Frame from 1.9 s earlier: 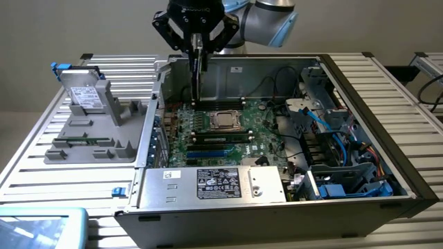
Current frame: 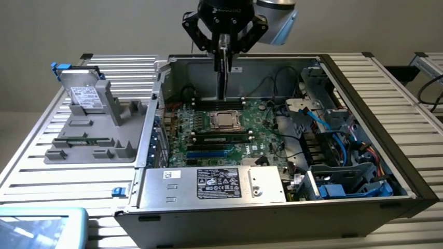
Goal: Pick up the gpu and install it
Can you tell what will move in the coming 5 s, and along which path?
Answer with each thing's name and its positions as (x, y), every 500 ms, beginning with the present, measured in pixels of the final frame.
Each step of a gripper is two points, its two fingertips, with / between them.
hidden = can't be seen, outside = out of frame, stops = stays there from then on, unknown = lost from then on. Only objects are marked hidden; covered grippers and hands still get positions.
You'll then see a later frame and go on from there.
gripper: (226, 67)/(216, 66) (227, 67)/(217, 67) (226, 68)/(216, 68) (224, 68)/(215, 69) (223, 69)/(214, 70) (222, 69)/(213, 71) (221, 70)/(212, 72) (220, 70)/(212, 73) (219, 71)/(211, 74) (222, 71)/(214, 75) (223, 71)/(216, 75)

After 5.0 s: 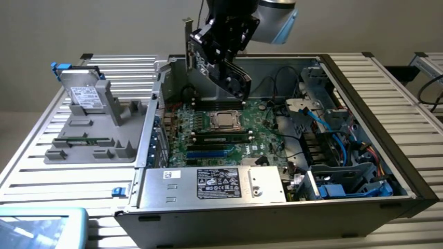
graphics card: (221, 70) (219, 70) (218, 71) (217, 72) (216, 72) (214, 73) (213, 74) (213, 74) (213, 76) (214, 78) (215, 80)
gripper: (223, 71)/(216, 75) (222, 72)/(216, 76) (222, 72)/(216, 76) (221, 73)/(216, 77) (220, 73)/(216, 78) (220, 74)/(216, 79) (219, 74)/(216, 80) (219, 75)/(217, 81) (219, 76)/(218, 82) (220, 78)/(220, 84) (222, 80)/(222, 86)

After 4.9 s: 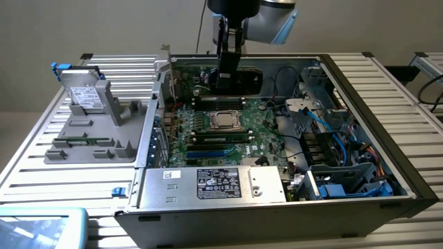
graphics card: (215, 80) (215, 80) (215, 80) (215, 81) (216, 82) (216, 82) (216, 82) (216, 83) (215, 86) (214, 90) (213, 93)
gripper: (222, 80)/(222, 86) (222, 80)/(222, 85) (222, 80)/(222, 86) (223, 81)/(223, 87) (223, 82)/(224, 88) (224, 82)/(224, 88) (224, 82)/(224, 88) (223, 83)/(224, 88) (223, 86)/(223, 92) (222, 90)/(222, 96) (222, 93)/(222, 99)

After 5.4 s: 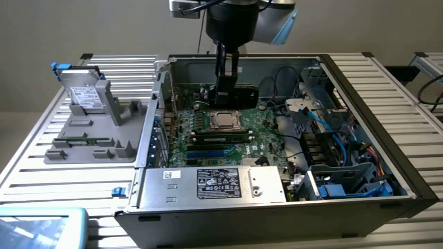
graphics card: (213, 95) (212, 97) (211, 98) (211, 99) (210, 100) (210, 102) (209, 105) (208, 109) (207, 112) (207, 116) (207, 121)
gripper: (221, 95)/(221, 101) (220, 96)/(220, 102) (220, 96)/(220, 102) (220, 98)/(220, 104) (218, 100)/(218, 106) (217, 101)/(218, 107) (217, 104)/(217, 110) (216, 108)/(217, 114) (216, 111)/(216, 117) (214, 115)/(215, 122) (214, 123)/(215, 129)

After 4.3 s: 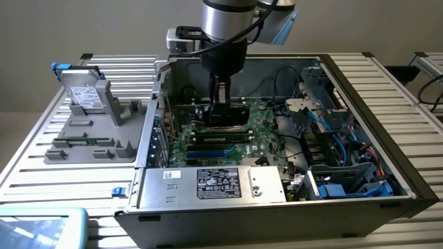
graphics card: (207, 114) (207, 119) (207, 124) (206, 129) (206, 133) (205, 135) (204, 137) (202, 138) stops
gripper: (214, 113)/(215, 119) (214, 120)/(215, 127) (214, 125)/(215, 132) (214, 128)/(215, 134) (214, 131)/(215, 137) (214, 133)/(215, 140) (213, 135)/(214, 142) (212, 136)/(212, 143) (210, 137)/(211, 144) stops

